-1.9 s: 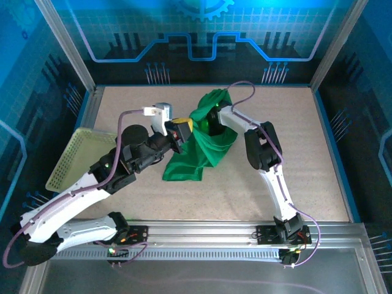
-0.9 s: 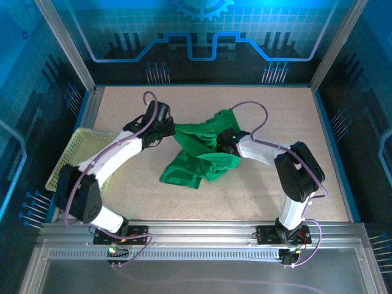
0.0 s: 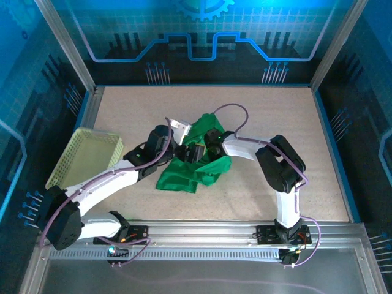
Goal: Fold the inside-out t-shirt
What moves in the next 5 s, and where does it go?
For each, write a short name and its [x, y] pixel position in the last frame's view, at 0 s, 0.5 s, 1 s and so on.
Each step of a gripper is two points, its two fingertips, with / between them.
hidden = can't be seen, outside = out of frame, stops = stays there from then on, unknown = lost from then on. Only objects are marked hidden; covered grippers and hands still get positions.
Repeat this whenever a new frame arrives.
green t-shirt: [197, 156] [194, 158] [200, 161] [208, 164] [213, 167] [215, 164] [211, 162] [205, 161] [200, 160] [194, 160] [199, 148]
robot's left gripper: [184, 136]/[202, 146] [191, 134]/[193, 134] [176, 113]/[177, 113] [178, 143]/[181, 143] [177, 153]/[186, 153] [171, 145]/[189, 147] [193, 144]/[205, 150] [202, 146]/[202, 146] [197, 128]/[197, 128] [195, 125]/[196, 125] [161, 110]/[161, 110]
robot's right gripper: [209, 152]/[209, 152] [208, 155]/[208, 155] [211, 162]/[211, 162] [210, 147]/[211, 147] [209, 142]/[209, 142] [213, 138]/[213, 138] [209, 138]/[210, 138] [214, 137]/[215, 136] [217, 138]/[231, 136] [204, 167]/[219, 161] [235, 143]/[236, 143]

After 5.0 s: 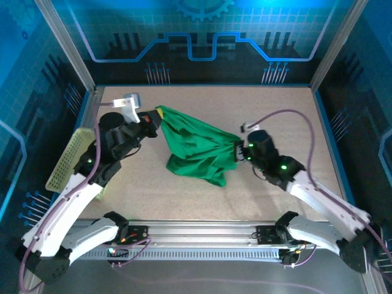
green t-shirt: [199, 148] [214, 154] [217, 164] [217, 164] [217, 164] [219, 164] [218, 165] stops
robot's left gripper: [160, 110]/[160, 110] [162, 124]/[162, 124] [158, 146]/[174, 143] [177, 158]/[195, 158] [186, 162]/[197, 162] [188, 165]/[188, 165] [182, 187]/[185, 188] [181, 171]/[196, 174] [191, 167]/[201, 168] [197, 169]/[198, 169] [190, 168]/[190, 168]
robot's right gripper: [236, 143]/[237, 143] [238, 140]/[239, 139] [232, 156]/[245, 155] [218, 152]/[233, 145] [214, 153]/[224, 148] [226, 140]/[226, 140] [235, 148]/[237, 149] [228, 154]/[240, 152] [215, 163]/[225, 162] [214, 165]/[215, 165] [220, 153]/[220, 153]

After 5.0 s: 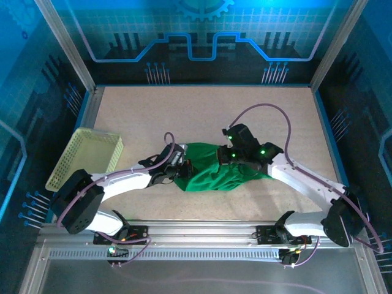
robot's left gripper: [190, 168]/[190, 168] [176, 161]/[185, 161] [189, 167]/[203, 173] [193, 164]/[204, 167] [203, 163]/[203, 163] [200, 167]/[200, 167] [197, 169]/[198, 170] [196, 172]/[198, 172] stops
robot's right gripper: [220, 153]/[220, 153] [216, 153]/[217, 153] [200, 153]/[201, 153] [198, 159]/[198, 159] [202, 156]/[211, 156] [215, 166]/[220, 165] [214, 155]/[218, 155] [207, 156]/[215, 154] [204, 165]/[211, 164] [201, 165]/[207, 163] [201, 162]/[204, 161]

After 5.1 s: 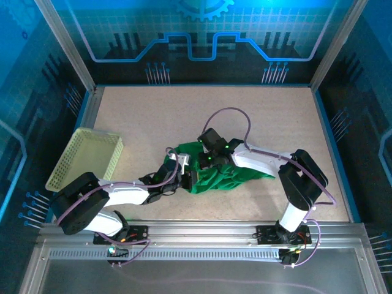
robot's left gripper: [195, 174]/[197, 174] [193, 171]/[196, 172] [186, 167]/[197, 170] [196, 169]/[209, 174] [201, 162]/[202, 162] [207, 172]/[207, 172] [206, 176]/[206, 176] [206, 176]/[206, 176] [206, 176]/[207, 177] [202, 174]/[203, 174] [192, 168]/[203, 173]
robot's right gripper: [203, 161]/[203, 161] [211, 151]/[211, 151] [211, 154]/[212, 154] [204, 152]/[205, 152] [210, 150]/[210, 150] [225, 141]/[225, 141] [216, 152]/[225, 152] [210, 171]/[217, 169] [211, 167]/[211, 167] [220, 160]/[221, 160] [217, 159]/[218, 159]

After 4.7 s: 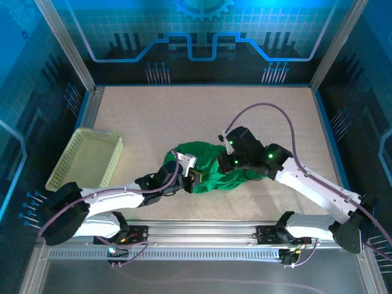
robot's left gripper: [200, 175]/[201, 175] [184, 160]/[197, 163] [187, 165]/[201, 165] [201, 166]/[212, 167] [207, 163]/[216, 163] [209, 158]/[209, 158] [184, 154]/[184, 154] [181, 157]/[181, 157] [181, 157]/[181, 157] [181, 158]/[181, 158] [177, 146]/[177, 146]
robot's right gripper: [220, 160]/[221, 159] [223, 158]/[223, 158] [258, 177]/[259, 177] [256, 181]/[257, 181] [256, 182]/[257, 182] [254, 178]/[255, 178] [234, 154]/[242, 153] [237, 159]/[249, 159] [235, 158]/[245, 157] [235, 155]/[240, 155] [249, 133]/[249, 133]

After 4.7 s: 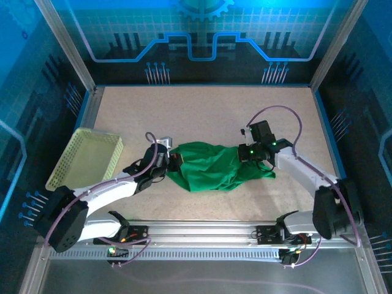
robot's left gripper: [180, 157]/[180, 157] [173, 131]/[173, 131] [177, 137]/[177, 137] [156, 152]/[168, 149] [170, 165]/[183, 164] [207, 160]/[221, 162] [209, 162]/[210, 162] [193, 177]/[193, 177] [202, 184]/[204, 184] [204, 192]/[207, 192] [202, 185]/[207, 186]
robot's right gripper: [240, 153]/[241, 153] [253, 123]/[254, 123] [237, 149]/[238, 149] [208, 151]/[210, 150] [210, 148]/[220, 146] [238, 157]/[249, 159] [238, 156]/[250, 159] [214, 164]/[223, 162] [218, 162]/[225, 162] [228, 165]/[237, 164] [214, 171]/[222, 168]

